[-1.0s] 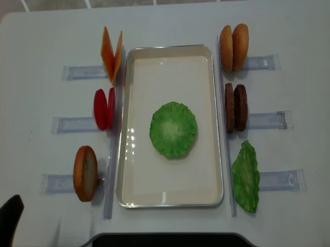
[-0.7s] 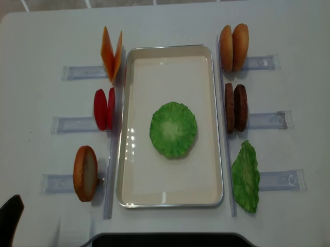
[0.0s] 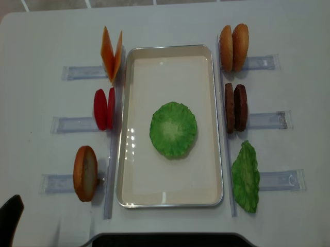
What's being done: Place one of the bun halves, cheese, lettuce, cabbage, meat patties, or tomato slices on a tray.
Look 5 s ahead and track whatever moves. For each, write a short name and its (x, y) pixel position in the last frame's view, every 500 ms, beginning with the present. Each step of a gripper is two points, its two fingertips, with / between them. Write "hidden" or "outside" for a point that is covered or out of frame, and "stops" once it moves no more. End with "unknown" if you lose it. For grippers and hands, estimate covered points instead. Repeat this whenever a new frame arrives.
red tomato slice: (111, 108) (111, 108) (111, 108) (111, 108) (111, 108) (111, 107) (111, 106) (119, 103) (165, 99) (183, 105) (184, 113)
robot's left gripper: outside/(24, 187) outside/(18, 183) outside/(36, 99) (54, 63)/(85, 60) (88, 85)/(119, 77) (97, 96)/(125, 87) (102, 108)/(123, 103) (108, 92)/(111, 91) (175, 90)/(178, 89) (191, 100)/(194, 99) (193, 107)/(196, 106)

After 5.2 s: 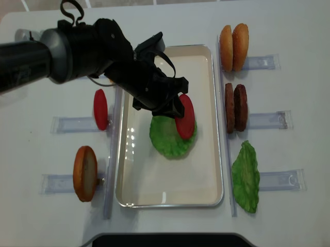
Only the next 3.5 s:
red tomato slice: (185, 116) (179, 122) (175, 128) stops
robot's left gripper: (193, 110)/(197, 109) (180, 123)/(196, 118) (134, 101)/(163, 98) (23, 63)/(58, 58) outside outside/(29, 183) outside/(28, 188) outside/(13, 188)

